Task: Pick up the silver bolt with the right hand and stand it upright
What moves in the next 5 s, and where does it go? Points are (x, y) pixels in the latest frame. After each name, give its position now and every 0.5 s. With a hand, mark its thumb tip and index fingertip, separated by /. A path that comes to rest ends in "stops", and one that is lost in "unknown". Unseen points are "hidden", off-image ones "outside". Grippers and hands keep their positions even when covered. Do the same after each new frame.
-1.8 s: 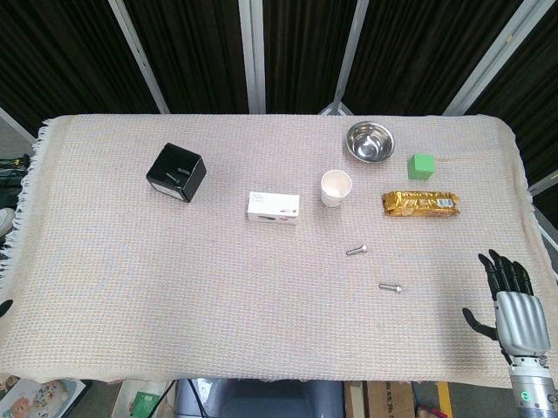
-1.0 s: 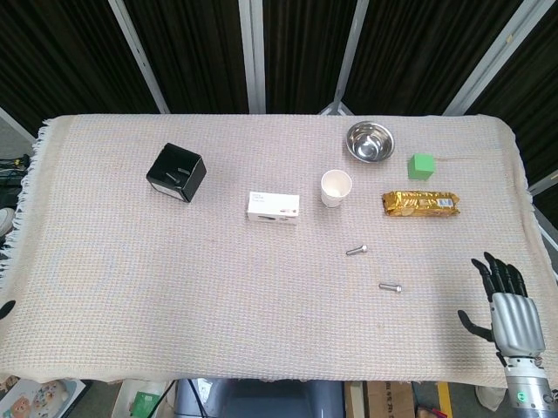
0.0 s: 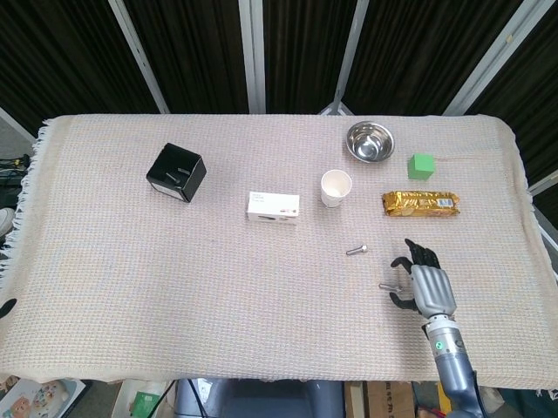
right robot hand: (391, 293)/(391, 266) (383, 293)/(385, 273) (382, 291)/(384, 279) (381, 291)/(383, 280) (381, 290)/(383, 282) (381, 289)/(384, 283) (381, 289)/(384, 283) (382, 286)/(386, 280) (388, 283)/(391, 278) (391, 283)/(395, 278) (393, 283)/(396, 276)

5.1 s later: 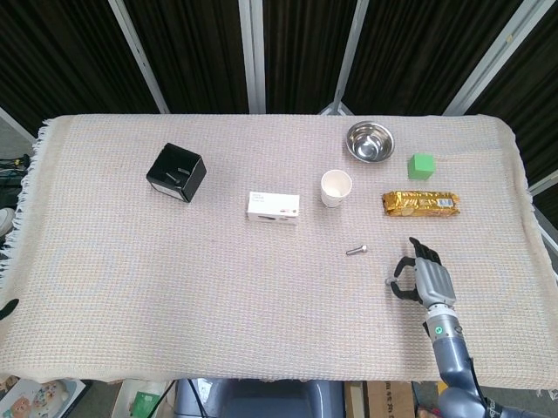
right robot hand: (393, 283)/(396, 276) (392, 284)/(394, 272) (376, 273)/(374, 248) (360, 265)/(355, 232) (351, 265)/(348, 233) (354, 264)/(351, 236) (355, 264)/(353, 237) (355, 263)/(354, 240) (353, 261)/(354, 243) (350, 259)/(351, 246) (350, 257)/(351, 247)

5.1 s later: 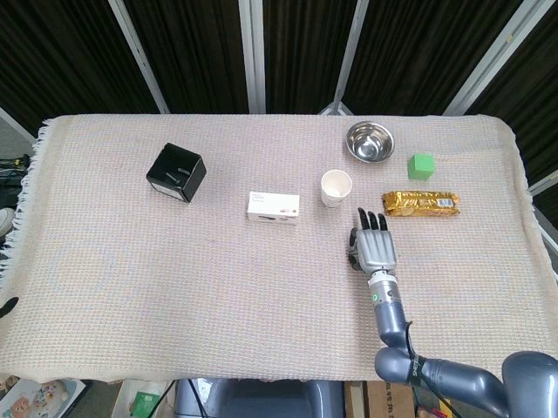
silver bolt: (357, 251) (357, 251) (356, 251) (353, 252) (349, 252) (345, 252) (341, 252) stops
right robot hand: (350, 256)/(351, 247) (350, 255)/(352, 249) (350, 255)/(352, 250) (347, 256)/(349, 251) (345, 255)/(347, 249) (342, 255)/(344, 249) (339, 254)/(342, 248) (339, 255)/(342, 248) (339, 255)/(342, 247) (341, 257)/(340, 228) (425, 257)/(428, 219)

